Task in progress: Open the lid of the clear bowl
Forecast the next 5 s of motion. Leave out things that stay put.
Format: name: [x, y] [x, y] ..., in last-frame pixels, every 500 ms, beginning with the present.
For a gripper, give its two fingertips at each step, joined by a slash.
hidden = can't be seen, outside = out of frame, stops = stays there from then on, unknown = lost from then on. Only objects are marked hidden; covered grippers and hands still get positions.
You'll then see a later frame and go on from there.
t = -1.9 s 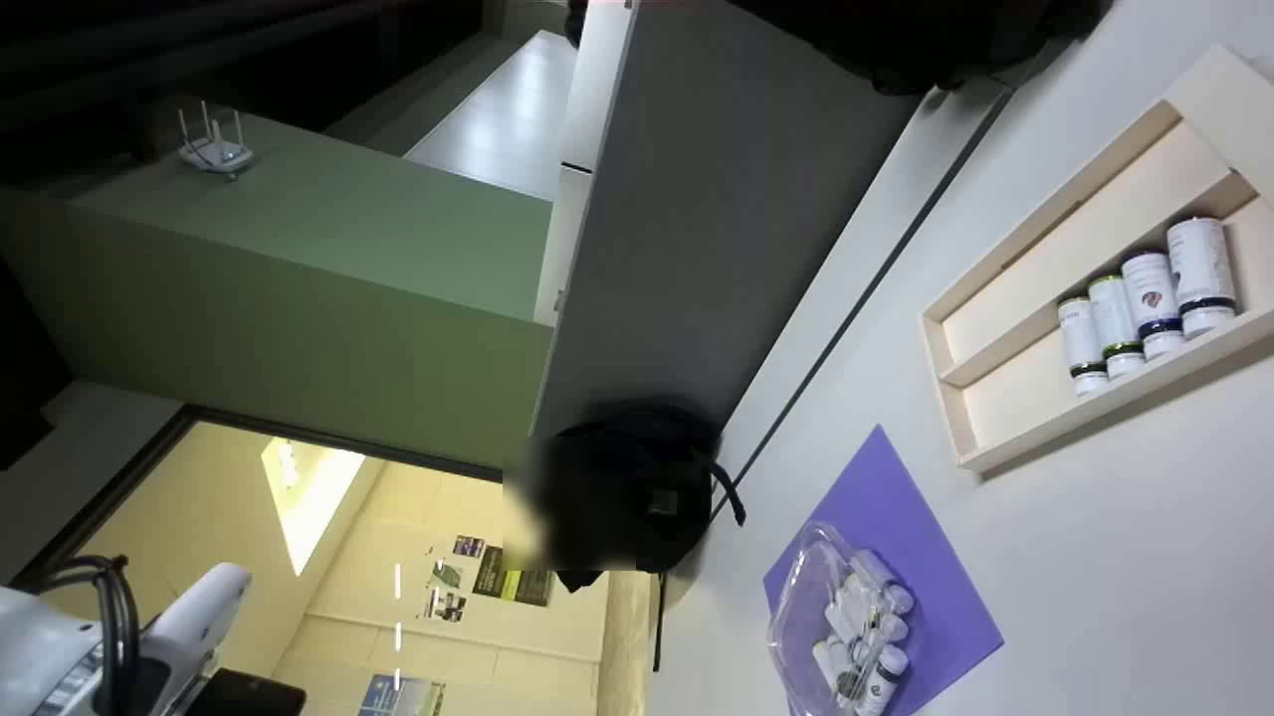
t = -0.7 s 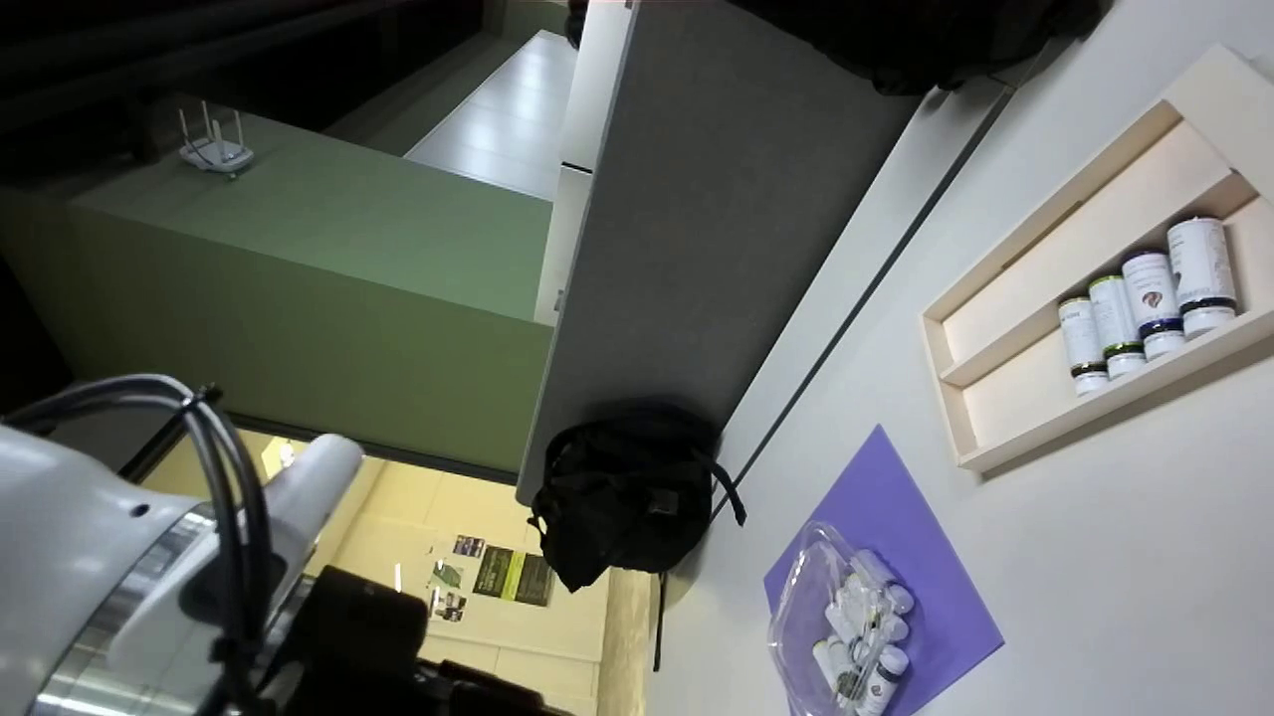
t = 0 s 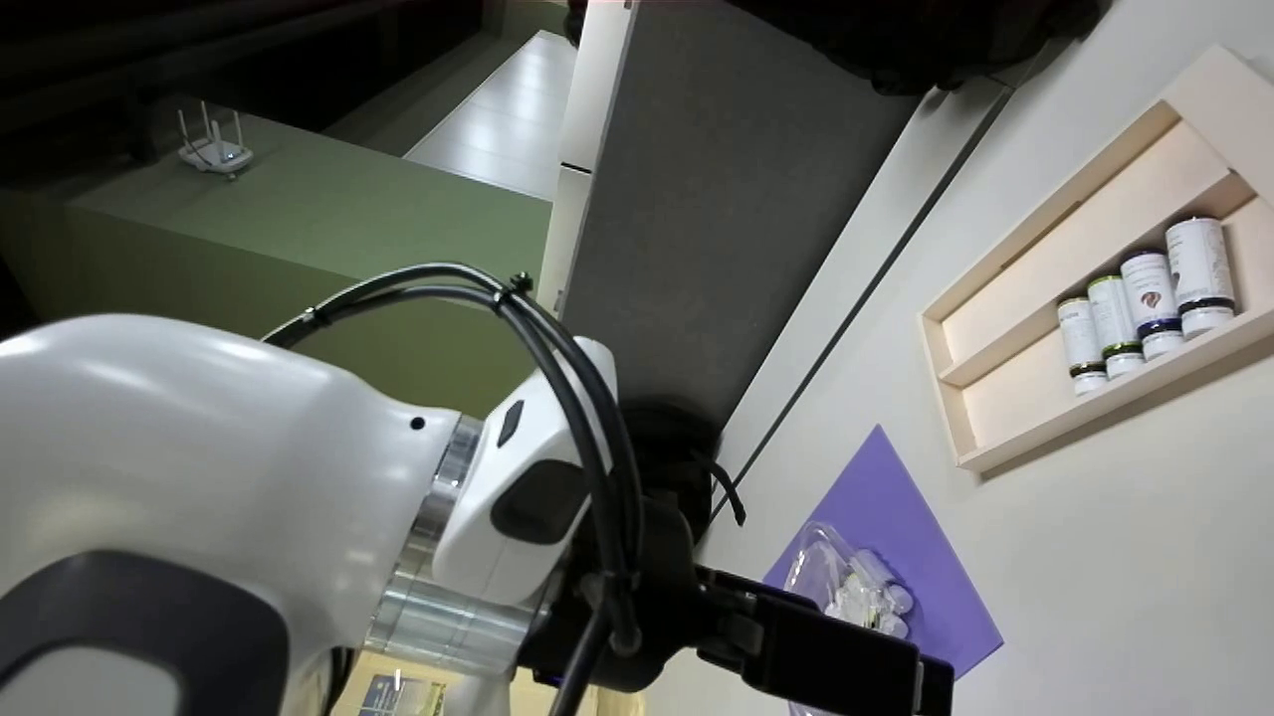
gripper: [941, 680]/[806, 631] [913, 616]/[793, 587] [898, 521]/[810, 521] [887, 560]/[803, 562] [892, 560]/[807, 562] [891, 562]/[807, 564] [879, 584]/[789, 610] [906, 566]/[812, 597] [911, 563]/[818, 594] [880, 573]/[787, 592] [865, 574]/[770, 583]

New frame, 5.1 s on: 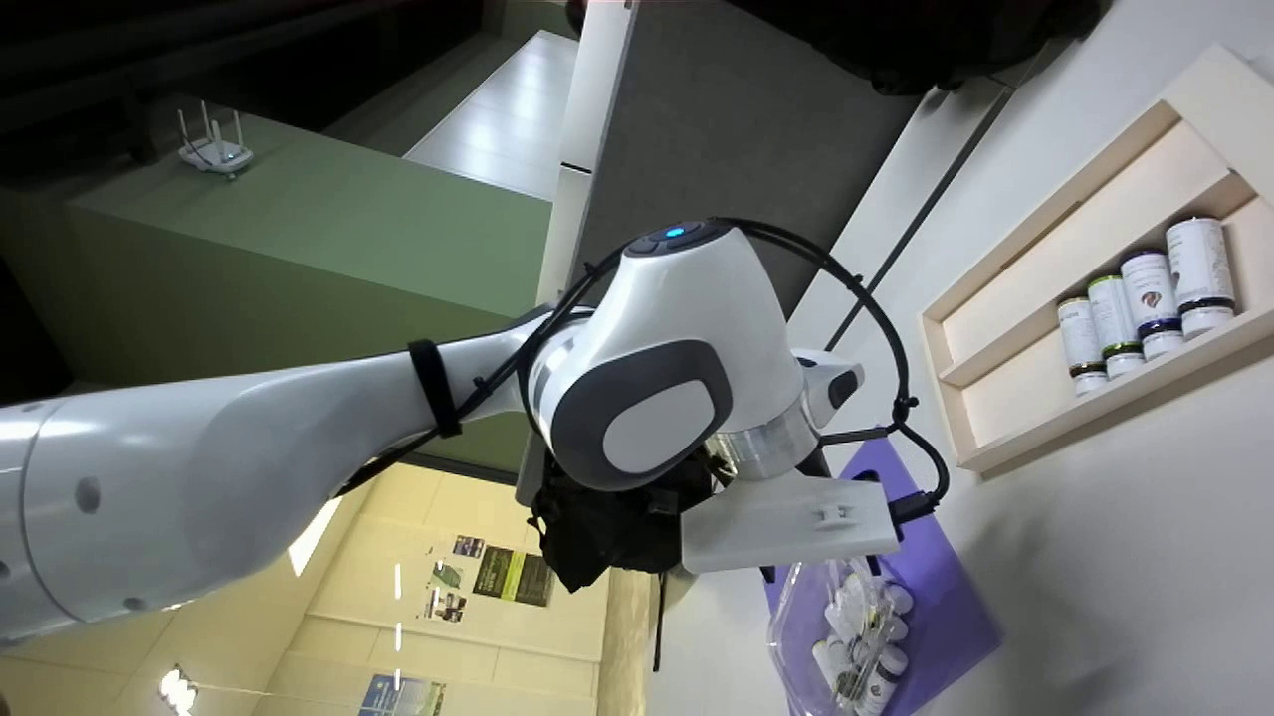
gripper: [873, 566]/[778, 575] [892, 555]/[795, 564] [895, 579]/[798, 584] [884, 589]/[787, 590] [878, 587]/[782, 586] [876, 581]/[780, 578] [862, 587]/[766, 579] [907, 579]/[808, 571] [910, 598]/[812, 591] [910, 603]/[813, 595] [899, 602]/[804, 595]

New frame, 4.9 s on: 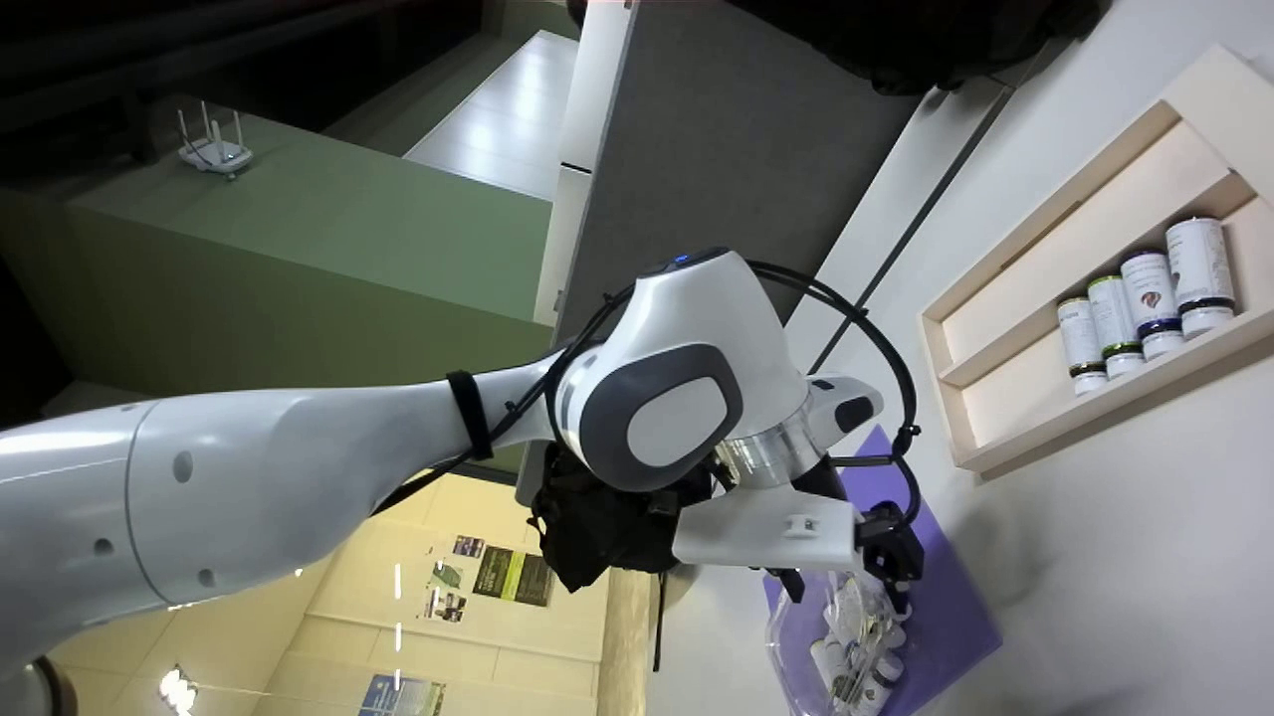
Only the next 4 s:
clear plastic bowl lid: [820, 638] [820, 638] [812, 638] [789, 636] [771, 626] [744, 600] [727, 569] [788, 537] [792, 537]
gripper: [901, 603]/[806, 596] [886, 594]/[793, 590] [874, 592]/[781, 589] [831, 614]/[738, 599] [818, 583]/[728, 575] [782, 563]/[699, 560] [752, 534]/[675, 536] [728, 501]/[656, 509] [731, 456]/[668, 476]

